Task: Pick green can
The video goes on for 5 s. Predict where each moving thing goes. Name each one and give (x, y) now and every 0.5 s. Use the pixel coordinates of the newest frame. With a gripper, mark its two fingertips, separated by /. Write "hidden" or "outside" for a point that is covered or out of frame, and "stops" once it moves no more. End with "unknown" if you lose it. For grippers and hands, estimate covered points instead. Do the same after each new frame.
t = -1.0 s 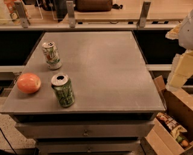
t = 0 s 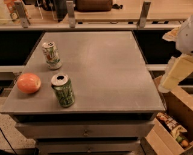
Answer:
green soda can: (63, 90) (63, 90) (63, 90) (63, 90) (63, 90) (63, 90) (63, 90) (63, 90) (63, 90) (64, 87) (65, 85)
robot gripper: (163, 37)/(160, 90) (139, 47)/(134, 97) (109, 58)/(105, 107) (103, 58)/(99, 107) (97, 59)/(92, 107) (89, 61)/(85, 108) (77, 66)/(73, 111) (70, 67)/(67, 112) (61, 71)/(59, 109) (61, 73)/(58, 102) (62, 75)/(58, 95)

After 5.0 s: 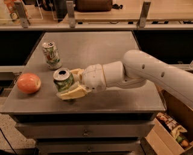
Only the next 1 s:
green soda can: (65, 85) (69, 75) (72, 61)
robot gripper: (62, 75)/(58, 95) (66, 65)/(62, 85) (69, 51)/(66, 73)

